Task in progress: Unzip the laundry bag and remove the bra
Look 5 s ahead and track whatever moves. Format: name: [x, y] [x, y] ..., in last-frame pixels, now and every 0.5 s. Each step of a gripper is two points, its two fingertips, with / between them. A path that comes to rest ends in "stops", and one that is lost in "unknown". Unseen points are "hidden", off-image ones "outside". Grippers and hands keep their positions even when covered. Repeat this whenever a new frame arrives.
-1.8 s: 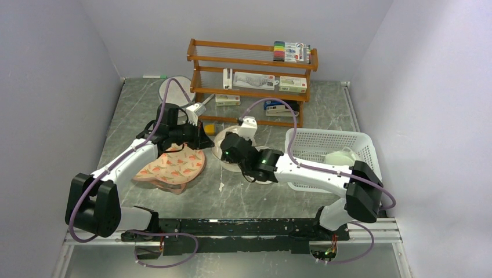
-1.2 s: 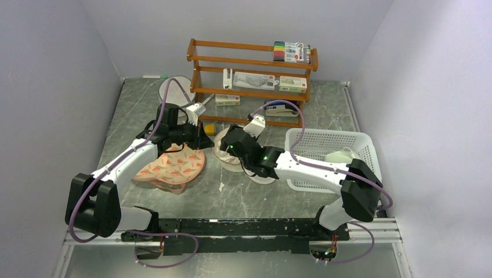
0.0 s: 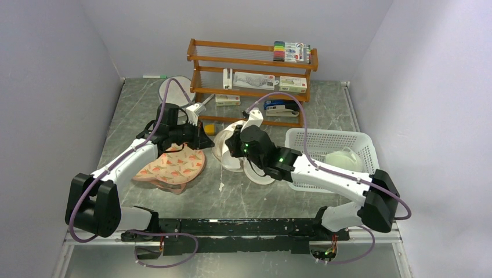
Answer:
cream white bra: [232, 144] [236, 131] [249, 107] [290, 108] [311, 125] [320, 138] [328, 151] [326, 158] [322, 157] stops
robot's right gripper: [227, 141]/[228, 141] [231, 129]/[232, 129] [245, 108]/[246, 108] [286, 107]/[287, 107] [305, 135]/[306, 134] [319, 135]/[320, 135] [323, 150]/[323, 150] [319, 156]/[320, 156] [313, 144]/[320, 150] [306, 122]/[326, 133] [236, 145]/[249, 141]

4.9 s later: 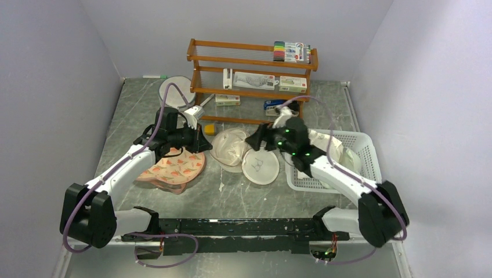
white bra with straps: [231, 148] [230, 149] [229, 149] [228, 150] [228, 149] [228, 148] [227, 144] [226, 140] [237, 120] [270, 108] [306, 129]
robot's right gripper: [246, 139]/[260, 137] [226, 146]/[233, 145] [223, 140]/[231, 141] [221, 137]/[228, 139] [221, 142]/[222, 142] [220, 148]/[221, 148] [223, 141]/[223, 141] [227, 133]/[228, 132] [239, 111]/[239, 110] [274, 96]/[275, 96] [335, 108]/[335, 108]

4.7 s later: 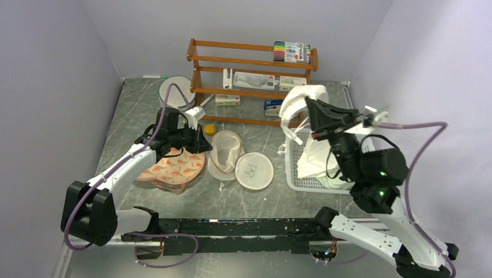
white bra with straps: [300, 108] [311, 147] [312, 164] [310, 166] stops
robot's left gripper: [212, 148]/[212, 148] [212, 148]/[212, 148] [212, 148]/[212, 148] [212, 148]/[212, 148] [210, 148]/[210, 148] [207, 145]/[207, 145] [207, 145]/[207, 145] [207, 145]/[207, 145] [199, 139]/[212, 146] [227, 147]/[236, 161] [248, 173]/[253, 193]
robot's right gripper: [307, 95]/[307, 95] [338, 128]/[339, 128] [323, 158]/[323, 159] [312, 153]/[315, 156] [294, 128]/[318, 134] [257, 146]/[272, 141] [261, 167]/[270, 163] [263, 169]/[266, 168] [264, 158]/[264, 158] stops

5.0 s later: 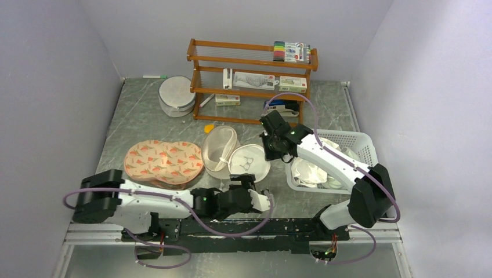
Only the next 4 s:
round white mesh laundry bag: [234, 156] [234, 156] [233, 157] [229, 159] [223, 164] stops
robot's left gripper: [248, 173]/[253, 193] [250, 171]/[252, 177] [244, 162]/[244, 162] [224, 147]/[224, 147] [211, 163]/[211, 163] [207, 168]/[211, 161] [180, 150]/[190, 137] [151, 78]/[174, 78] [127, 57]/[157, 77]
robot's right gripper: [267, 158]/[268, 158] [266, 158]/[267, 158] [264, 132]/[286, 129] [271, 120]/[297, 118] [272, 122]/[297, 120] [272, 123]/[297, 121] [273, 123]/[298, 121] [280, 114]/[307, 112] [303, 93]/[334, 90]

